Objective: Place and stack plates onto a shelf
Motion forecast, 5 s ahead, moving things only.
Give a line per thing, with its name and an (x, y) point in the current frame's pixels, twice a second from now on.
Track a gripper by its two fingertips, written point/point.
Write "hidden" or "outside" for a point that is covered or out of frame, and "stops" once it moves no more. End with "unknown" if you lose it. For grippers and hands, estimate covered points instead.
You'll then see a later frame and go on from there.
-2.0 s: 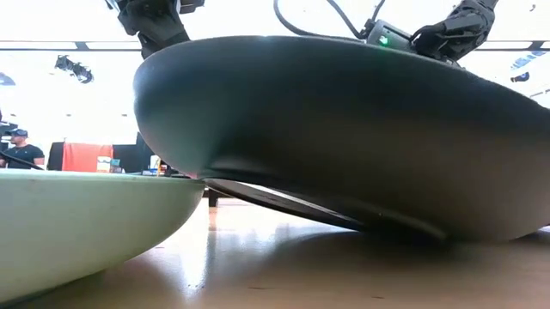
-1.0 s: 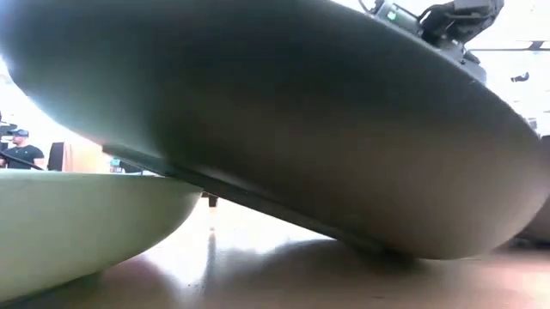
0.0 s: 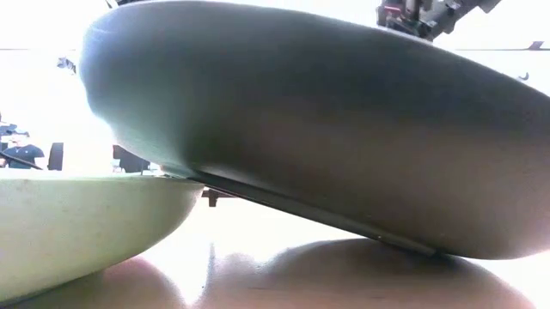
robot's left gripper: (205, 79)/(204, 70) (205, 79)/(204, 70) (205, 79)/(204, 70) (205, 79)/(204, 70) (205, 79)/(204, 70) (205, 79)/(204, 70) (205, 79)/(204, 70) (205, 79)/(204, 70) (205, 79)/(204, 70) (203, 79)/(205, 69) (233, 33)/(237, 17)
robot's right gripper: (366, 69)/(366, 70) (370, 47)/(370, 48) (378, 78)/(378, 78) (379, 100)/(380, 100) (379, 108)/(380, 109) (377, 108)/(378, 109) stops

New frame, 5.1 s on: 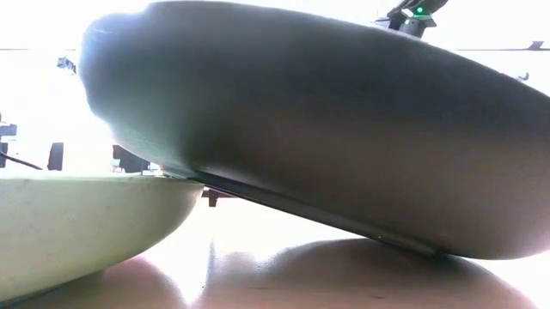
black plate: (322, 129) (322, 129) (322, 129) (322, 129) (324, 130) (325, 133) (314, 139) (288, 142) (322, 75) (329, 65) (324, 82)
pale green plate: (56, 227) (56, 227) (56, 227) (56, 227) (57, 227) (58, 227) (48, 226) (27, 223) stops
robot's left gripper: (237, 26)/(240, 9) outside (231, 48)/(244, 30) (182, 104)/(197, 91) (173, 137)/(188, 129) (175, 160)/(190, 153) (175, 170)/(183, 167) (193, 169)/(195, 168) (235, 121)/(237, 120) (270, 96)/(271, 95) (273, 104)/(274, 103)
robot's right gripper: (375, 106)/(381, 110) (375, 106)/(381, 110) (375, 106)/(381, 110) (375, 106)/(381, 110) (375, 106)/(381, 110) (375, 106)/(381, 110) (375, 106)/(380, 110) (375, 106)/(380, 110) (376, 97)/(382, 102) (381, 56)/(385, 63) (379, 27)/(381, 39)

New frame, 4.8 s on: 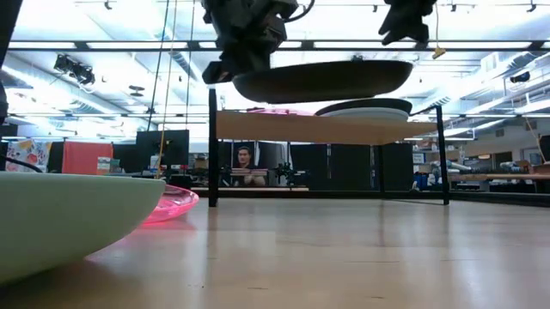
black plate: (323, 82) (325, 82) (327, 82) (330, 81) (333, 79) (337, 78) (346, 89) (360, 94) (370, 87) (370, 59) (366, 66)
robot's left gripper: (272, 102)/(273, 101) (274, 103)/(275, 103) (274, 103)/(275, 102) (278, 101)/(279, 100) (285, 98)/(286, 97) (285, 98)/(286, 96) (285, 97)/(287, 95) (289, 92)/(297, 81) (272, 80)/(279, 67) (252, 63)/(255, 48) (252, 61)/(254, 46)
robot's right gripper: (379, 34)/(382, 44) (383, 40)/(385, 51) (367, 46)/(368, 60) (364, 56)/(365, 69) (362, 75)/(363, 85) (362, 80)/(363, 90) (361, 86)/(362, 88) (362, 86)/(362, 88) (365, 88)/(365, 89) (366, 53)/(366, 54) (364, 39)/(365, 40)

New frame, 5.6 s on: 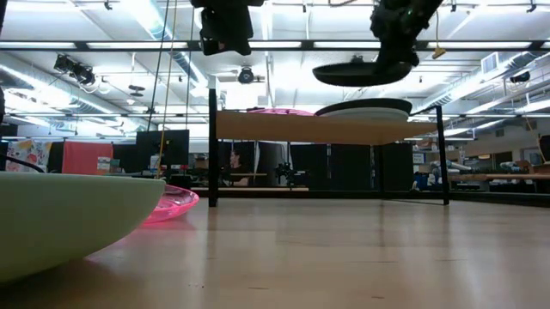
black plate: (362, 74) (361, 92) (361, 98) (361, 101) (362, 106) stops
robot's left gripper: (252, 61)/(254, 46) (252, 61)/(254, 46) (252, 61)/(254, 46) (252, 61)/(254, 46) (252, 61)/(254, 46) (251, 61)/(253, 47) (244, 64)/(246, 50) (203, 58)/(205, 42) (121, 33)/(126, 14) (9, 23)/(18, 5) outside
robot's right gripper: (373, 72)/(374, 72) (372, 93)/(372, 94) (372, 93)/(373, 95) (370, 91)/(375, 97) (369, 93)/(376, 100) (369, 93)/(376, 100) (369, 93)/(375, 100) (362, 85)/(367, 94) (355, 59)/(355, 71) (346, 31)/(342, 47) (346, 8)/(338, 27)

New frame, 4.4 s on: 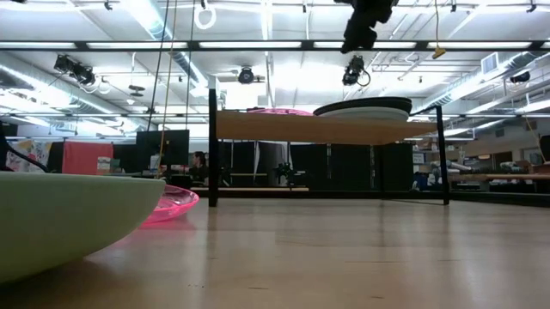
pale green plate: (30, 223) (30, 223) (33, 224) (52, 230) (54, 230) (34, 165) (79, 43) (211, 55) (269, 62) (277, 65) (268, 73)
robot's left gripper: (36, 16)/outside outside outside outside outside outside outside (174, 86)/(174, 85) (223, 83)/(223, 83) (230, 79)/(231, 78) (224, 82)/(225, 82)
robot's right gripper: (347, 37)/(344, 52) (347, 12)/(340, 31) (347, 4)/(338, 23) (345, 10)/(337, 28) (345, 10)/(337, 28) (345, 10)/(337, 28) (345, 10)/(338, 28) (344, 10)/(338, 29) (349, 34)/(350, 49) (347, 38)/(351, 52) (323, 38)/(330, 46)

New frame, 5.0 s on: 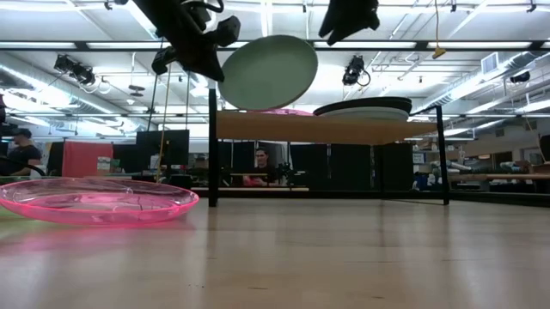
pale green plate: (268, 73) (269, 71) (272, 67) (281, 60) (282, 61) (283, 61) (287, 57) (316, 55) (346, 54) (355, 72) (357, 86)
robot's left gripper: (224, 82)/(225, 82) (225, 82)/(226, 81) (229, 78)/(229, 77) (234, 71)/(235, 70) (236, 72)/(239, 70) (237, 71)/(241, 69) (234, 71)/(245, 66) stops
robot's right gripper: (323, 38)/(330, 46) (309, 44)/(319, 49) (307, 44)/(315, 47) (311, 45)/(312, 46) (311, 46)/(312, 46) (311, 46)/(312, 46) (315, 43)/(315, 43) (334, 40)/(334, 40) (369, 43)/(370, 43) (379, 68)/(379, 69) (377, 84)/(378, 85)

